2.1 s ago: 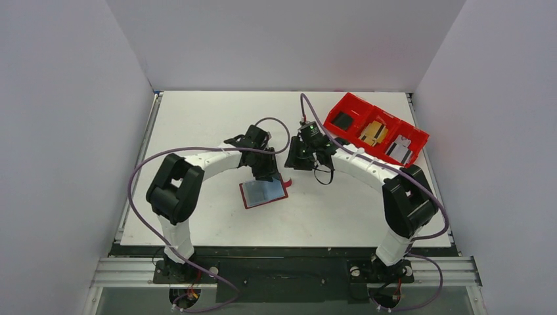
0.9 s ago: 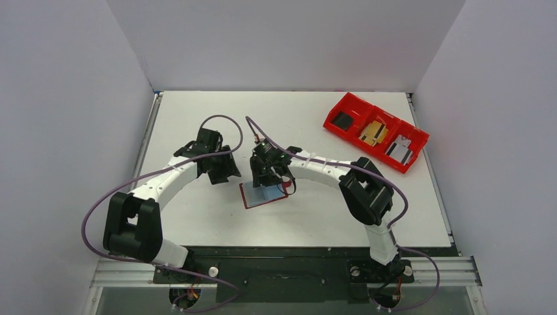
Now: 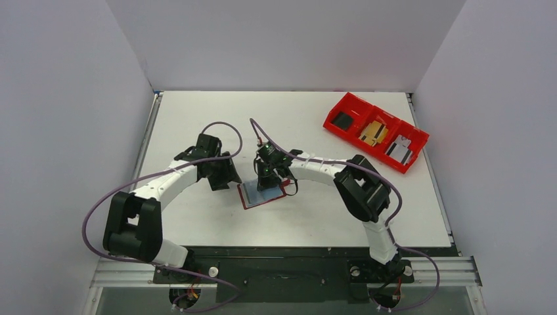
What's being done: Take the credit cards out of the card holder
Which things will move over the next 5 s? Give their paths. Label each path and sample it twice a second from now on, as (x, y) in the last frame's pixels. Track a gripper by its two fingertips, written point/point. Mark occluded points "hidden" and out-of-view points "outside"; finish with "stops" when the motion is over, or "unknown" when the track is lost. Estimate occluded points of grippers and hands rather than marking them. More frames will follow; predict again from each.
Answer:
robot's left gripper: (230, 186)/(240, 181) (244, 190)/(252, 186) (253, 187)/(253, 187) (253, 185)/(253, 185) (266, 178)/(269, 177) (275, 182)/(284, 179) (262, 170)/(271, 167) (247, 180)/(247, 179) (247, 184)/(247, 184) (250, 185)/(250, 185) (252, 184)/(252, 184)
robot's right gripper: (255, 189)/(256, 189) (256, 189)/(256, 189) (256, 189)/(256, 189) (260, 181)/(267, 182) (282, 173)/(290, 174) (287, 173)/(295, 175) (283, 174)/(290, 176) (257, 178)/(264, 180) (254, 183)/(260, 185) (257, 185)/(261, 186) (260, 185)/(262, 186)

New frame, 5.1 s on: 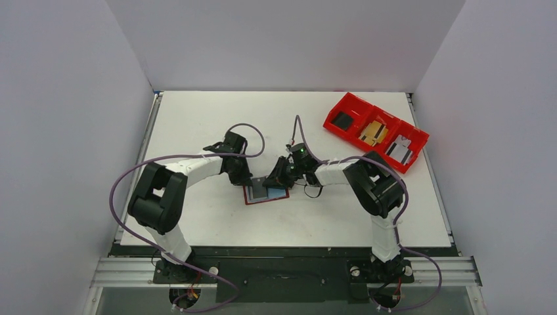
black credit card: (259, 187) (260, 187) (261, 186) (262, 186) (264, 185) stops
robot's right gripper: (261, 185)/(262, 186) (263, 183)/(264, 184) (264, 183)/(264, 183) (266, 183)/(266, 183) (269, 181)/(269, 181) (270, 181)/(270, 181) (275, 180)/(275, 180) (272, 178)/(275, 180) stops

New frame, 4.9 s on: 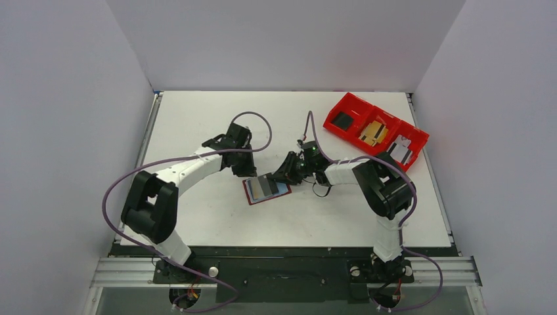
black credit card: (268, 184) (269, 184) (268, 185) (272, 183) (279, 173) (297, 147) (339, 115) (346, 113) (345, 117) stops
robot's left gripper: (255, 175)/(256, 174) (260, 184)/(260, 184) (260, 184)/(260, 184) (259, 184)/(259, 184) (258, 184)/(258, 184) (261, 160)/(268, 159) (252, 161)/(262, 160) (246, 164)/(257, 162) (245, 167)/(255, 165) (244, 167)/(255, 165) (236, 171)/(247, 168)
robot's right gripper: (269, 178)/(272, 180) (269, 179)/(272, 180) (268, 183)/(268, 183) (274, 179)/(274, 179) (279, 171)/(279, 171) (295, 144)/(295, 144) (341, 107)/(341, 107) (349, 106)/(349, 106) (346, 107)/(346, 107) (343, 104)/(347, 110) (333, 103)/(338, 109)

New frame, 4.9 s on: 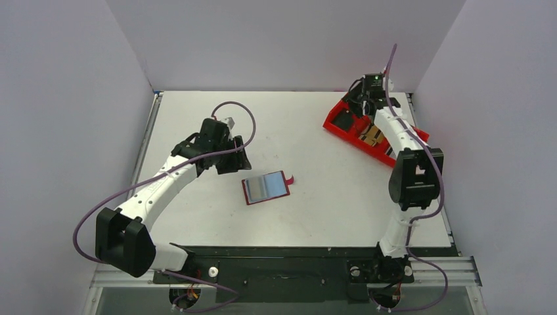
robot's left gripper: (239, 169)/(249, 166) (223, 177)/(233, 172) (220, 179)/(230, 174) (220, 181)/(230, 176) (221, 182)/(231, 176) (227, 184)/(237, 180) (244, 187)/(252, 184) (255, 185)/(257, 184) (256, 184)/(256, 184) (268, 175)/(270, 174) (277, 178)/(285, 175)
robot's right gripper: (339, 99)/(344, 105) (281, 153)/(288, 155) (257, 186)/(266, 185) (252, 187)/(261, 186) (250, 191)/(259, 190) (256, 189)/(257, 189) (257, 188)/(257, 188) (257, 188)/(257, 188) (258, 184)/(263, 185) (275, 165)/(281, 167) (289, 171)/(295, 172)

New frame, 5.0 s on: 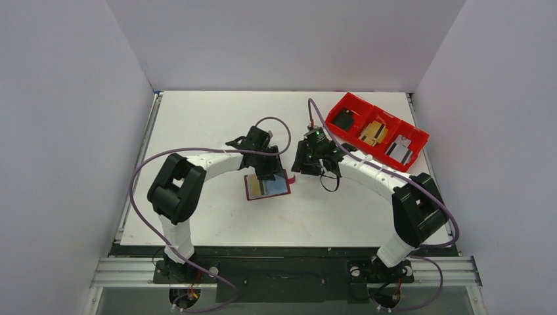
gold credit card: (256, 186) (256, 186) (256, 186) (257, 185) (260, 184) (263, 184) stops
robot's left gripper: (277, 178)/(284, 175) (269, 170)/(278, 168) (249, 177)/(251, 177) (249, 181)/(249, 181) (254, 184)/(254, 184) (256, 182)/(256, 182) stops
robot's right gripper: (289, 170)/(295, 172) (288, 171)/(294, 173) (263, 178)/(268, 179) (260, 181)/(264, 182) (260, 181)/(264, 182) (261, 181)/(265, 182) (264, 179)/(267, 181) (269, 177)/(270, 180) stops

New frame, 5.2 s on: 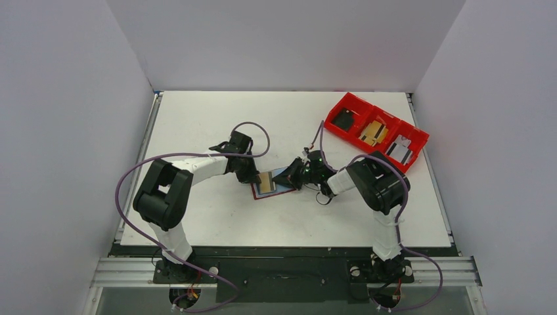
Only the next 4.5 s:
gold credit card: (267, 183) (268, 182) (269, 182) (270, 182) (273, 181) (278, 179) (284, 176) (286, 170) (283, 161) (278, 157)
robot's left gripper: (259, 182)/(259, 182) (260, 181)/(260, 181) (260, 181)/(260, 181) (260, 181)/(260, 181) (260, 181)/(260, 181) (260, 181)/(260, 181) (256, 182)/(257, 182) (256, 173)/(261, 171) (267, 166)/(273, 162) (276, 155)/(278, 152)
robot's right gripper: (271, 180)/(271, 180) (273, 180)/(273, 180) (276, 177)/(277, 178) (272, 178)/(274, 180) (275, 179)/(275, 179) (286, 176)/(286, 176) (289, 173)/(289, 173) (292, 163)/(292, 163) (289, 157)/(289, 157) (282, 153)/(282, 153)

